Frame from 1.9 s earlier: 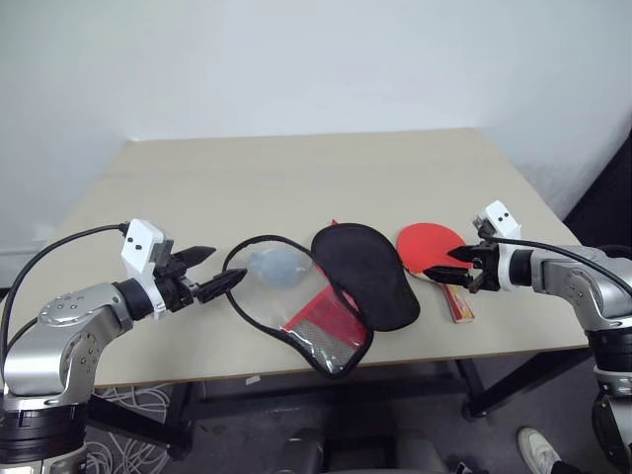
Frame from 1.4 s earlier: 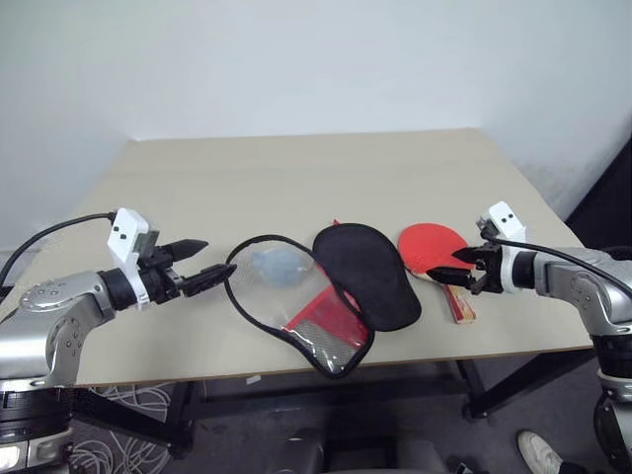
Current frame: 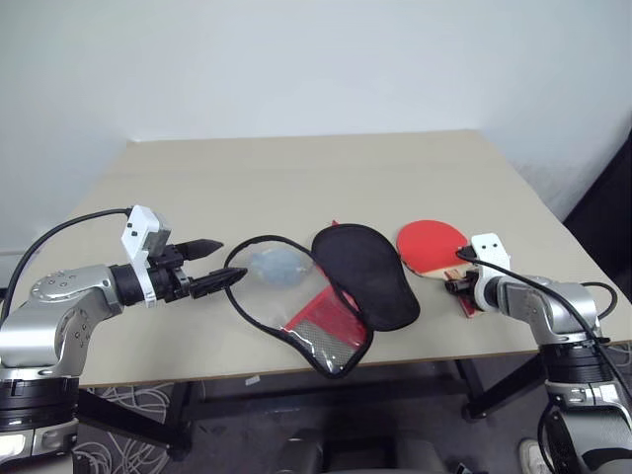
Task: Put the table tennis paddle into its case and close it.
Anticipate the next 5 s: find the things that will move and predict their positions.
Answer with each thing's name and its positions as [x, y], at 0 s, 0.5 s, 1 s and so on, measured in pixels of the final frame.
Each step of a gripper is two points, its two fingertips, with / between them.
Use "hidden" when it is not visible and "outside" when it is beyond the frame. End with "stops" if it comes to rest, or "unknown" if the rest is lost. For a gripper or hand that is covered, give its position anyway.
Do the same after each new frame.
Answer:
red table tennis paddle: [437, 260] [400, 259] [353, 260] [355, 263] [356, 263] [357, 263] [357, 263] [359, 263] [367, 264] [369, 269] [366, 278]
red and black paddle case: [323, 294] [321, 295] [318, 295] [319, 295] [320, 294] [325, 293] [349, 282] [363, 276] [371, 276] [372, 283] [369, 293]
left gripper: [224, 244]/[248, 270] [223, 247]/[247, 272] [222, 249]/[247, 275] [219, 253]/[244, 277] [199, 280]/[225, 295] [258, 286]/[267, 291] [321, 289]/[326, 293] [350, 300]/[355, 303] [374, 311]/[378, 314] [377, 319]/[381, 323] [366, 336]/[370, 340]
right gripper: [457, 277]/[445, 285] [421, 278]/[409, 286] [377, 280]/[365, 288] [380, 278]/[360, 293] [409, 237]/[385, 252] [415, 229]/[390, 243] [441, 228]/[421, 251] [450, 232]/[435, 261] [445, 238]/[429, 266] [439, 240]/[422, 268] [434, 243]/[416, 271]

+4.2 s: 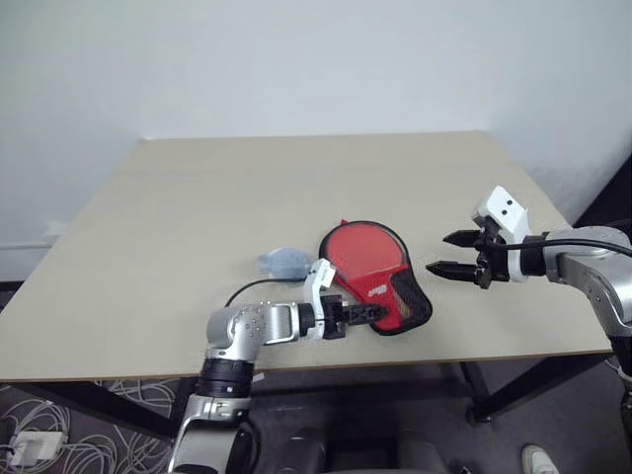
red table tennis paddle: [370, 263] [367, 273] [364, 282] [360, 301] [361, 308] [361, 308] [358, 309] [358, 309] [355, 309] stops
red and black paddle case: [374, 276] [371, 287] [367, 297] [362, 317] [361, 325] [361, 325] [359, 326] [359, 326] [357, 326] stops
blue plush zipper charm: [286, 266] [283, 268] [280, 270] [281, 271] [283, 270] [283, 270] [279, 272] [279, 272] [275, 273] [271, 274] [269, 276]
left gripper: [383, 309]/[387, 313] [372, 326]/[376, 330] [361, 343]/[365, 347] [350, 367]/[354, 372] [351, 378]/[355, 384] [331, 351]/[336, 355] [300, 277]/[313, 284] [329, 213]/[359, 229] [349, 296]/[372, 332] stops
right gripper: [442, 239]/[426, 267] [437, 241]/[420, 269] [432, 244]/[414, 272] [428, 250]/[411, 278] [425, 254]/[409, 281] [421, 257]/[405, 284] [416, 250]/[401, 277] [406, 231]/[390, 256] [382, 188]/[365, 211] [303, 209]/[290, 236] [289, 229]/[278, 254]

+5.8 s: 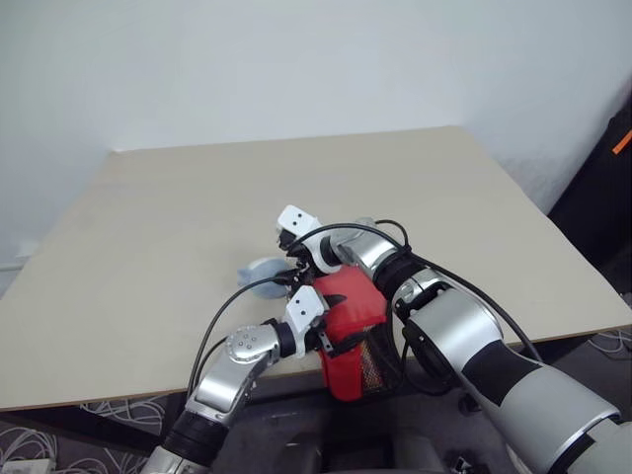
red table tennis paddle: [350, 309] [350, 309] [350, 309] [350, 309] [350, 309] [350, 309] [350, 309] [355, 309] [365, 310] [371, 312] [375, 313]
red and black paddle case: [351, 326] [351, 326] [351, 326] [351, 326] [351, 326] [351, 326] [351, 326] [358, 326] [366, 327] [371, 330] [375, 331]
blue plush zipper charm: [268, 277] [269, 281] [270, 275] [273, 270] [284, 259] [302, 247] [337, 231] [385, 235] [416, 248] [436, 265] [437, 289]
left gripper: [347, 297]/[368, 334] [346, 298]/[367, 335] [345, 300]/[362, 331] [340, 305]/[346, 314] [340, 306]/[344, 309] [341, 306]/[345, 309] [342, 306]/[346, 309] [348, 304]/[353, 307] [353, 303]/[357, 306] [356, 302]/[360, 305] [359, 297]/[363, 301]
right gripper: [283, 256]/[274, 278] [284, 270]/[277, 285] [286, 270]/[281, 277] [288, 266]/[284, 272] [298, 259]/[293, 264] [308, 251]/[303, 256] [333, 236]/[328, 241] [387, 238]/[382, 243] [427, 253]/[422, 259] [450, 270]/[447, 276] [450, 294]/[449, 299]

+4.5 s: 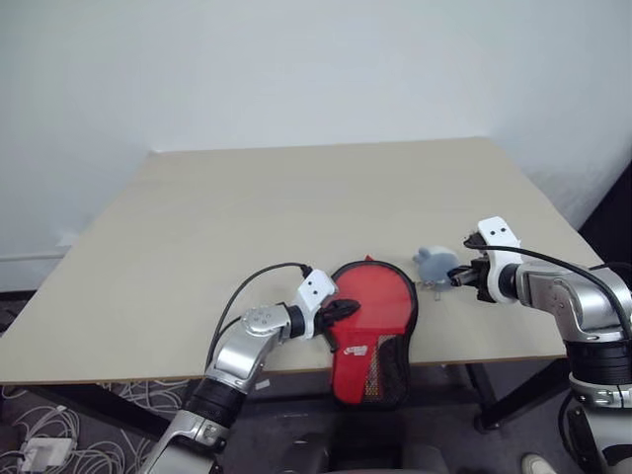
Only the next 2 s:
red table tennis paddle: [371, 312] [375, 313] [378, 315] [382, 318] [383, 319]
red and black paddle case: [371, 330] [375, 331] [378, 333] [382, 336] [383, 337]
blue plush zipper charm: [436, 267] [437, 291] [439, 324] [444, 348] [440, 377]
right gripper: [450, 272]/[448, 277] [451, 296]/[449, 301] [456, 332]/[453, 338] [463, 359]/[458, 365] [463, 391]/[459, 398]

